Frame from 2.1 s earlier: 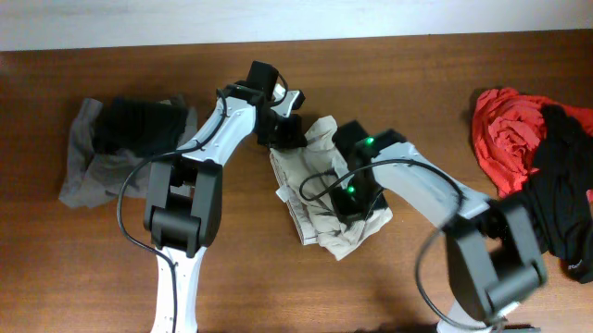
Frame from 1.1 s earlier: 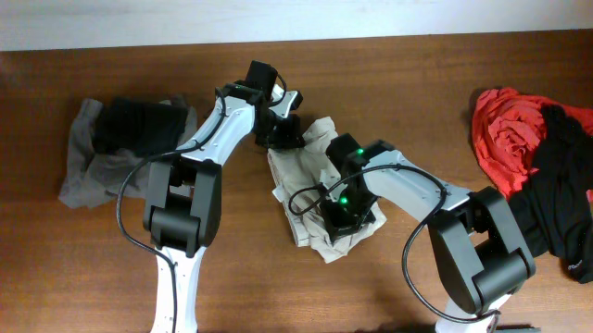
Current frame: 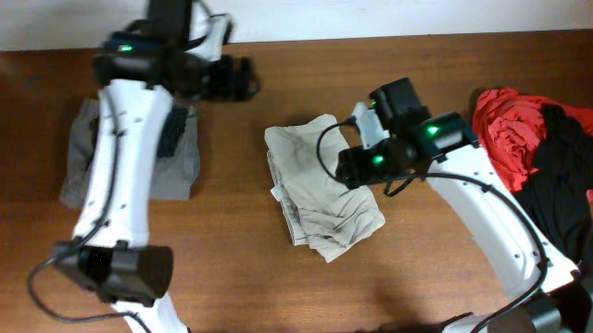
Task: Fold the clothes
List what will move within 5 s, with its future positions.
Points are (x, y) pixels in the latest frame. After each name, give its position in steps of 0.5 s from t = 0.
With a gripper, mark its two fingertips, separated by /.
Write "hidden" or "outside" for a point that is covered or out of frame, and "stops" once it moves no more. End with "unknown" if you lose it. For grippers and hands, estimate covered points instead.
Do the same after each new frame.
beige shorts: (322, 187) (322, 187) (322, 187) (322, 187) (322, 187) (322, 187) (322, 187) (323, 184) (326, 176) (328, 168) (279, 147)
robot's left gripper: (221, 91)/(262, 89) (170, 125)/(209, 119) (208, 147)/(246, 132) (251, 188)/(276, 170) (265, 186)/(292, 172) (271, 197)/(297, 179) (290, 196)/(314, 182) (296, 189)/(319, 178) (308, 182)/(310, 181) (319, 174)/(320, 173) (281, 137)/(283, 137)
robot's right gripper: (337, 176)/(365, 170) (343, 170)/(379, 165) (344, 172)/(381, 167) (359, 176)/(359, 176) (341, 197)/(342, 197) (340, 197)/(340, 197) (340, 197)/(340, 197) (340, 197)/(340, 197) (340, 197)/(340, 197) (349, 182)/(349, 182) (400, 133)/(400, 133)

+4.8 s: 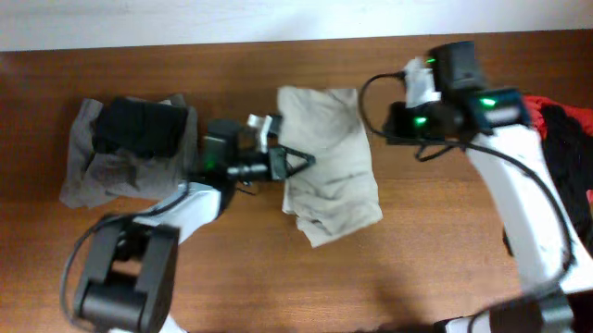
beige shorts: (329, 163) (203, 123) (114, 108) (94, 120) (99, 119) (104, 121) (110, 125) stops
folded gray garment: (131, 152) (131, 152) (131, 152) (131, 152) (132, 152) (137, 152) (142, 152) stops
folded black garment: (140, 127) hidden hidden (141, 127) (143, 128) (148, 128) (153, 128) stops
robot's left gripper: (312, 162)/(313, 162) (191, 95)/(192, 94) (104, 120)/(104, 117) (76, 108)/(76, 104) (93, 120)/(94, 117) (115, 147)/(114, 141) (116, 154)/(122, 127) (92, 140)/(111, 111) (92, 151)/(121, 126) (103, 177)/(144, 158) (80, 145)/(132, 140)
robot's right gripper: (385, 129)/(385, 129) (401, 136)/(401, 136) (404, 143)/(404, 143) (411, 147)/(411, 147) (411, 147)/(412, 147) (411, 147)/(412, 147) (411, 147)/(412, 147) (411, 149)/(412, 149) (409, 149)/(415, 150) (396, 145)/(426, 148) (400, 135)/(420, 136)

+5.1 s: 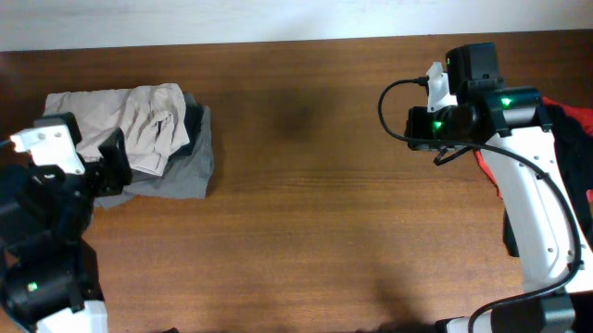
robot's left gripper: (78, 136)/(123, 132) (114, 92)/(123, 91) (164, 121)/(166, 121) (133, 108)/(146, 106) (119, 138)/(130, 135) (108, 125)/(135, 119) (117, 127)/(185, 139) (115, 140)/(184, 153) stops
robot's right gripper: (406, 135)/(415, 136) (406, 135)/(408, 135) (406, 144)/(407, 144) (406, 144)/(407, 144) (404, 145)/(405, 145) (401, 138)/(407, 138) (421, 102)/(471, 88) (440, 136)/(506, 115) (447, 187)/(511, 169) (488, 209)/(570, 188) (428, 221)/(482, 210)

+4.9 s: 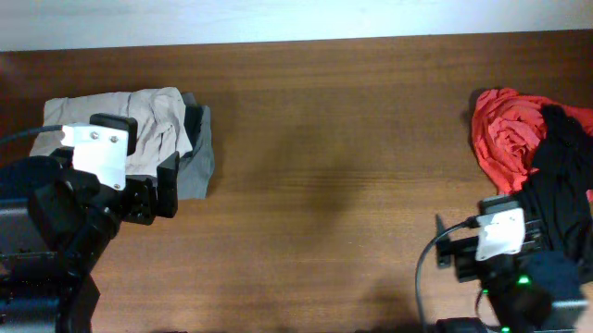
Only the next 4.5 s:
robot's left gripper: (116, 144)/(185, 156) (116, 144)/(185, 156) (116, 144)/(185, 156) (116, 144)/(185, 156) (117, 157)/(184, 169) (135, 197)/(195, 205) (153, 224)/(206, 230) (160, 221)/(210, 227) stops
robot's right gripper: (436, 216)/(494, 203) (415, 232)/(464, 223) (404, 234)/(450, 224) stops

